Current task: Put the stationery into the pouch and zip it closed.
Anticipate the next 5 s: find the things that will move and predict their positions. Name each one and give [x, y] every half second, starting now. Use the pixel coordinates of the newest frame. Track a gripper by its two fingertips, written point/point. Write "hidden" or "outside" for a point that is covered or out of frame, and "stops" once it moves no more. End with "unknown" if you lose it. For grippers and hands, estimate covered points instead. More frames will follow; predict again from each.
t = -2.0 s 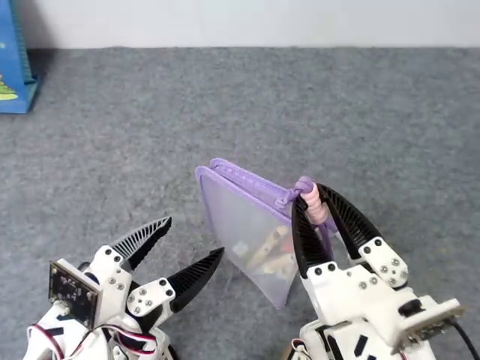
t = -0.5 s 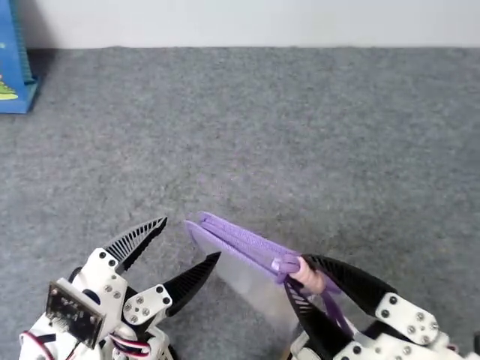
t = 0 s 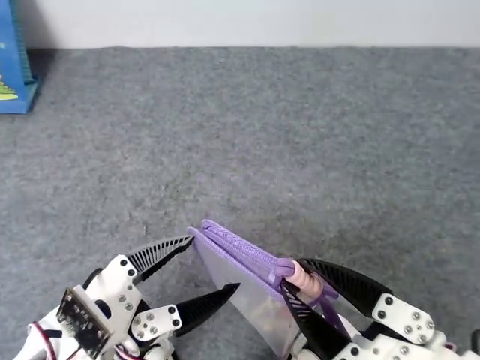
translucent purple zipper pouch: [266, 286] [250, 270] [225, 237] [230, 247] [236, 257] [236, 264] [237, 265] [238, 269] [234, 255] [219, 247] [209, 235]
left gripper: [194, 236]/[241, 283] [195, 238]/[240, 283] [195, 239]/[223, 260] [181, 239]/[220, 269] [166, 239]/[216, 278] [166, 233]/[218, 272] [165, 221]/[216, 257] [180, 231]/[227, 273] [212, 260]/[225, 273] [239, 263]/[242, 269] [238, 246]/[241, 253]
right gripper: [281, 281]/[295, 259] [263, 240]/[277, 223] [244, 202]/[259, 187] [248, 231]/[263, 215] [253, 261]/[267, 243] [251, 286]/[263, 268] [254, 305]/[264, 285] [255, 289]/[266, 268] [245, 238]/[258, 222] [230, 223]/[243, 206] [233, 242]/[246, 226]

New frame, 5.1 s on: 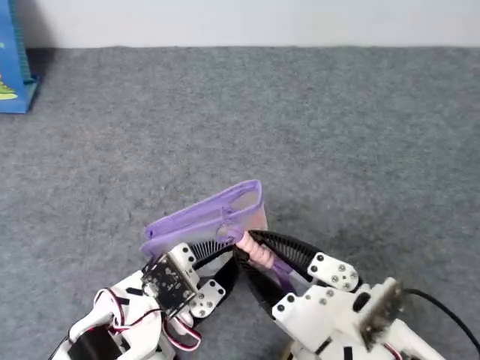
translucent purple zipper pouch: [208, 232] [222, 234] [236, 237] [244, 238] [243, 236] [242, 235] [248, 219] [255, 199] [263, 179] [265, 175] [265, 175]
left gripper: [236, 242]/[239, 250] [209, 237]/[229, 253] [181, 232]/[218, 257] [170, 229]/[211, 256] [183, 230]/[210, 249] [195, 231]/[209, 241] [190, 219]/[213, 230] [180, 204]/[218, 219] [171, 188]/[223, 208] [147, 186]/[163, 190] [154, 216]/[161, 215]
right gripper: [234, 247]/[247, 231] [251, 235]/[265, 222] [267, 224]/[283, 213] [286, 214]/[302, 205] [306, 205]/[324, 199] [326, 197]/[346, 193] [326, 197]/[359, 191] [321, 199]/[371, 189] [315, 201]/[382, 188] [318, 209]/[338, 204] [335, 228]/[345, 228]

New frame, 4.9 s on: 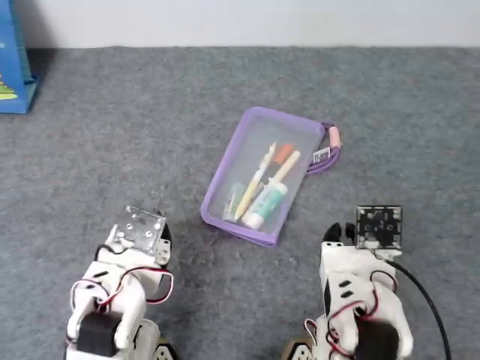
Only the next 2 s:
left gripper: [152, 212]/[160, 211] [160, 232]/[167, 232] [147, 237]/[154, 238] [131, 238]/[138, 239] [131, 238]/[138, 239]
right gripper: [337, 222]/[348, 222] [327, 250]/[335, 250] [330, 264]/[337, 264] stops

